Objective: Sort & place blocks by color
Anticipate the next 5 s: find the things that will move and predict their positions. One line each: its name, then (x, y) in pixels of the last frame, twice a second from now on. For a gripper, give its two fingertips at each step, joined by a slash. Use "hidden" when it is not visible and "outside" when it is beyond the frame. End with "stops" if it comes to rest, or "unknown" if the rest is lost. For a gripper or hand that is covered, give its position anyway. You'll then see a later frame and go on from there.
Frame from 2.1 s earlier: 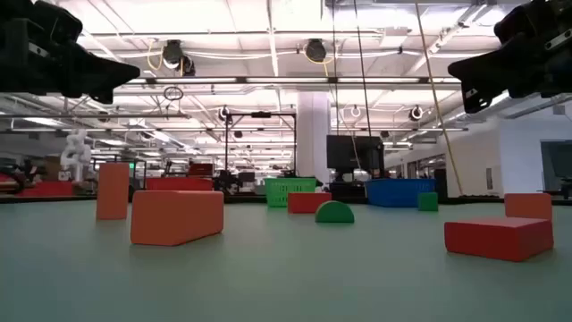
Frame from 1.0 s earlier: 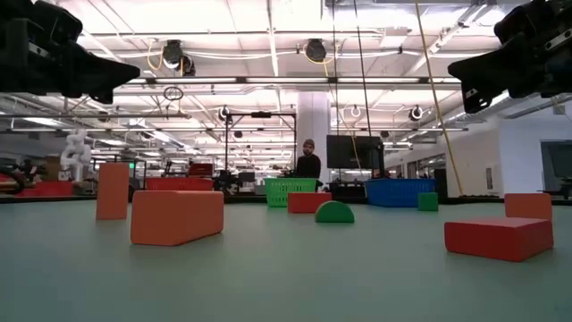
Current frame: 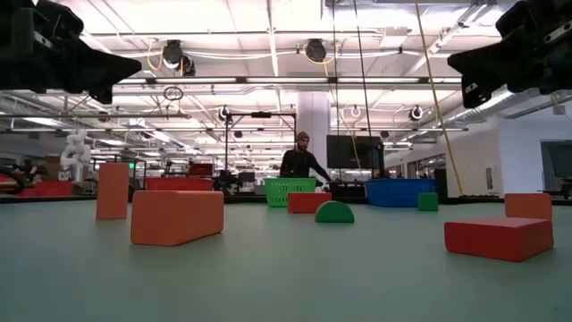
green cube block: (428, 202) (428, 202) (428, 202) (428, 202) (428, 202) (428, 202) (428, 202) (428, 202) (428, 202) (423, 198) (410, 186)
robot's left gripper: (140, 66)/(139, 64) (139, 55)/(138, 54) (139, 52)/(138, 50) (139, 32)/(138, 30) (181, 35)/(181, 33) (237, 100)/(243, 93) (257, 95)/(273, 73) (257, 95)/(274, 71) (257, 95)/(274, 71) (256, 98)/(273, 73) (255, 99)/(273, 75)
robot's right gripper: (453, 73)/(453, 73) (453, 43)/(453, 43) (445, 50)/(441, 55) (399, 74)/(404, 77) (388, 160)/(394, 158) (416, 184)/(422, 180) (421, 203)/(425, 199) (423, 204)/(427, 200) (422, 204)/(426, 200) (424, 204)/(427, 201) (401, 182)/(402, 182)

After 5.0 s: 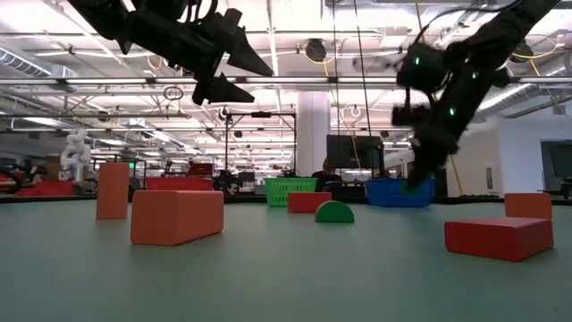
green cube block: (410, 186) (328, 110) (296, 142) (299, 168) hidden hidden hidden hidden hidden hidden hidden
red rectangular block: (309, 203) (309, 203) (309, 203) (309, 203) (309, 203) (309, 203) (309, 203) (305, 170) (295, 89) (292, 87) (288, 86)
robot's left gripper: (255, 99)/(273, 75) (260, 85)/(277, 58) (262, 85)/(278, 56) (262, 84)/(278, 56) (259, 90)/(276, 64) (261, 86)/(278, 56) (260, 90)/(276, 62) (258, 94)/(275, 67) (266, 72)/(278, 52) (269, 94)/(286, 85) (272, 81)/(287, 70)
robot's right gripper: (401, 182)/(402, 182) (321, 96)/(324, 99) (291, 158)/(295, 159) (290, 157)/(305, 158) (301, 129)/(301, 134) (312, 184)/(307, 183) (310, 202)/(308, 198) (312, 188)/(310, 185) (297, 83)/(297, 84) (284, 71)/(284, 73) (289, 80)/(289, 82)

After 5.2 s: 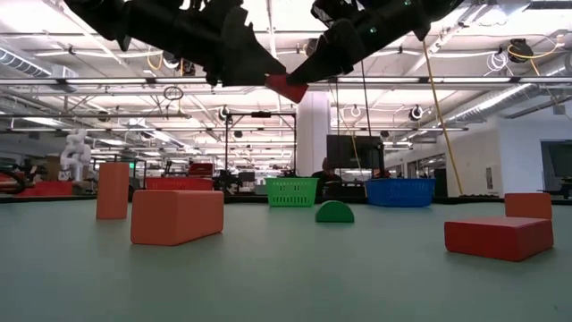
red rectangular block: (287, 85) (271, 99) (251, 117) (214, 147) (178, 178) hidden hidden hidden hidden hidden hidden
small red block: hidden hidden hidden hidden hidden hidden hidden hidden hidden (176, 179) (175, 167)
robot's left gripper: (273, 81)/(286, 71) (276, 81)/(281, 77) (231, 100)/(238, 100) (170, 122)/(180, 124) (168, 163)/(185, 166) (173, 164)/(201, 158) (138, 176)/(172, 173) (143, 196)/(178, 199) (145, 206)/(176, 208) (185, 174)/(197, 173) (175, 145)/(185, 147)
robot's right gripper: (289, 80)/(289, 82) (289, 81)/(289, 83) (299, 97)/(303, 96) (301, 105)/(305, 104) (303, 113)/(307, 113) (303, 114)/(307, 114) (303, 113)/(306, 113) (309, 123)/(312, 123) stops

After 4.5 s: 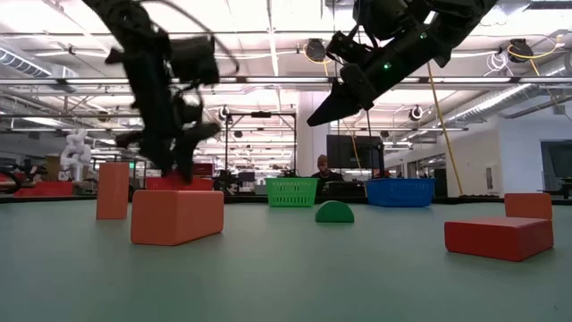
small red block: (176, 180) (175, 168) hidden hidden hidden hidden hidden hidden hidden hidden hidden
robot's left gripper: (180, 181)/(192, 181) (177, 142)/(187, 143) (172, 159)/(194, 162) (199, 135)/(222, 128) (191, 145)/(209, 144) (179, 168)/(195, 169) (178, 177)/(194, 179) (203, 157)/(218, 154) (274, 91)/(282, 80) (301, 43)/(307, 26) (306, 55)/(313, 39)
robot's right gripper: (309, 123)/(312, 123) (310, 125)/(314, 125) (310, 125)/(314, 125) (312, 128)/(316, 128) (313, 129)/(316, 129) (313, 129)/(316, 129) (313, 129)/(316, 129) (313, 129)/(316, 129) (337, 150)/(334, 158) (348, 147)/(339, 153) (334, 193)/(328, 196)

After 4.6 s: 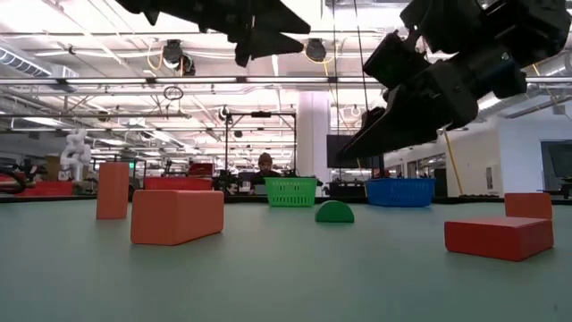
green half-round block: (334, 213) (331, 201) (327, 189) (321, 164) (311, 134) (304, 123) (300, 136) hidden hidden hidden hidden
robot's left gripper: (303, 49)/(310, 32) (306, 55)/(313, 38) (305, 57)/(311, 41) (301, 66)/(308, 50) (306, 55)/(312, 38) (310, 41)/(316, 24) (310, 40)/(316, 23) (309, 44)/(315, 27) (307, 51)/(312, 35) stops
robot's right gripper: (346, 156)/(336, 161) (333, 204)/(328, 203) (331, 209)/(328, 206) (318, 157)/(317, 154) (312, 122)/(317, 121) (304, 114)/(309, 114) (296, 134)/(302, 133) (299, 140)/(314, 136) (305, 148)/(313, 152) (412, 187)/(417, 191) (508, 173)/(522, 172)

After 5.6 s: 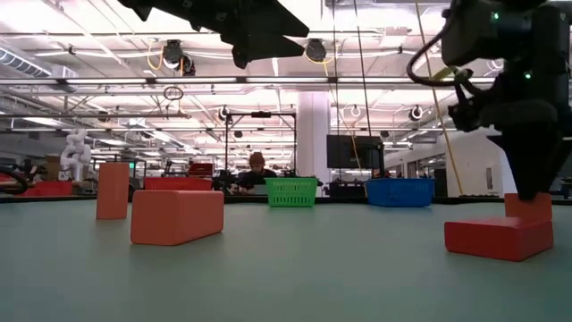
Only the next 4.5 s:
orange square block: (528, 209) (479, 188) (430, 166) (391, 149) hidden hidden hidden hidden hidden hidden
robot's left gripper: (304, 51)/(309, 34) (304, 51)/(309, 34) (304, 52)/(308, 35) (303, 53)/(308, 36) (303, 54)/(308, 37) (297, 67)/(301, 51) (244, 97)/(256, 77) (185, 128)/(203, 114) (123, 151)/(145, 144) (92, 169)/(114, 170)
robot's right gripper: (529, 199)/(540, 196) (508, 208)/(513, 205) (456, 189)/(460, 188) (385, 153)/(391, 152) (384, 153)/(397, 152) (357, 125)/(361, 142) (346, 121)/(347, 132) (345, 117)/(345, 128) (346, 119)/(346, 130) (349, 125)/(349, 135)

